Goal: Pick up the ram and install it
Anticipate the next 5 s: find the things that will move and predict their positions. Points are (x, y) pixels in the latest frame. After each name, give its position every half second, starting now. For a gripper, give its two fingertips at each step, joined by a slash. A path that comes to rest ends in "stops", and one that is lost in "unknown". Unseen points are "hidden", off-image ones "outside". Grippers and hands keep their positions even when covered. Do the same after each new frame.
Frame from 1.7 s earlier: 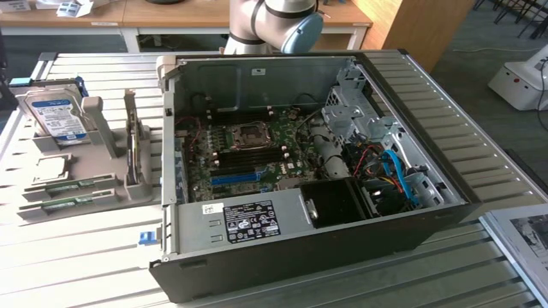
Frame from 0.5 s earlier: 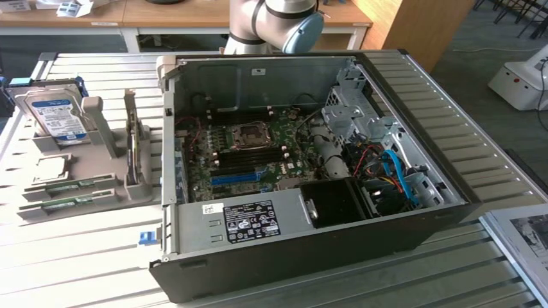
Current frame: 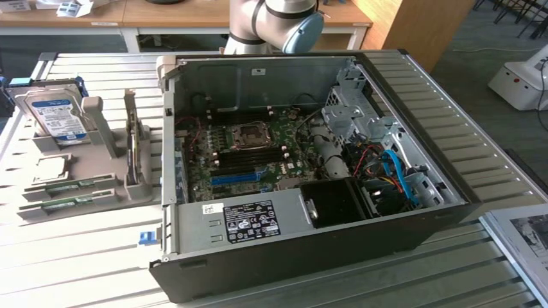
black two-finger gripper: (6, 117)/(15, 102) (6, 117)/(15, 102) (7, 118)/(15, 103) (8, 120)/(16, 104) (15, 119)/(24, 105) (22, 119)/(30, 105) (24, 119)/(33, 106) (26, 121)/(35, 108) (28, 124)/(37, 111) (31, 129)/(40, 116) (34, 133)/(43, 120)

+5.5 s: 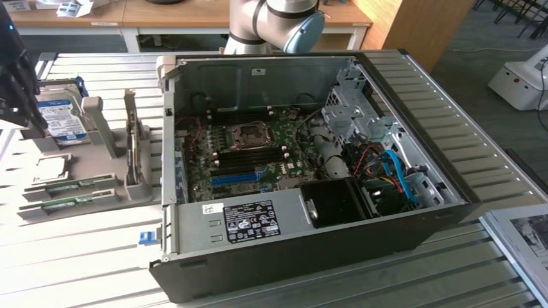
black two-finger gripper: (38, 138)/(46, 125) (46, 149)/(54, 137) (50, 157)/(58, 146) (51, 163)/(58, 152) (54, 166)/(60, 156) (56, 170)/(63, 160) (58, 173)/(65, 164) (60, 176)/(67, 167) (61, 178)/(68, 169) stops

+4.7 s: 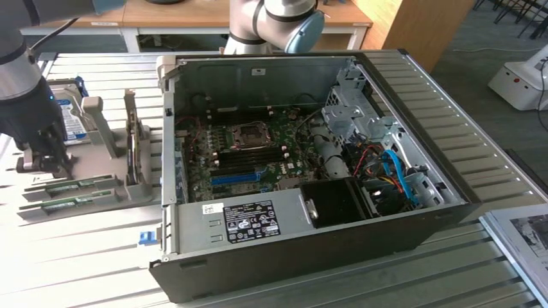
black two-finger gripper: (62, 180)/(68, 170) (60, 183)/(67, 174) (59, 187)/(66, 178) (57, 191)/(64, 181) (58, 193)/(65, 183) (60, 196)/(66, 186) (62, 199)/(69, 189) stops

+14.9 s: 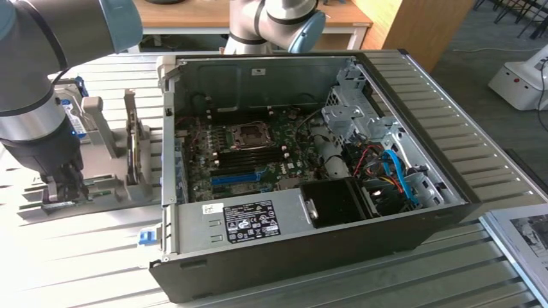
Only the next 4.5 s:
green RAM stick: (68, 201) (68, 201) (67, 201) (67, 200) (65, 199) (64, 197) (63, 195) (61, 192) (60, 190) (58, 188)
black two-finger gripper: (74, 201)/(74, 198) (74, 201)/(74, 198) (73, 201)/(74, 198) (73, 200)/(73, 197) (72, 198)/(72, 196) (70, 196)/(71, 194) (69, 194)/(70, 191) (67, 191)/(68, 189) (66, 189)/(67, 187) (64, 187)/(65, 184)

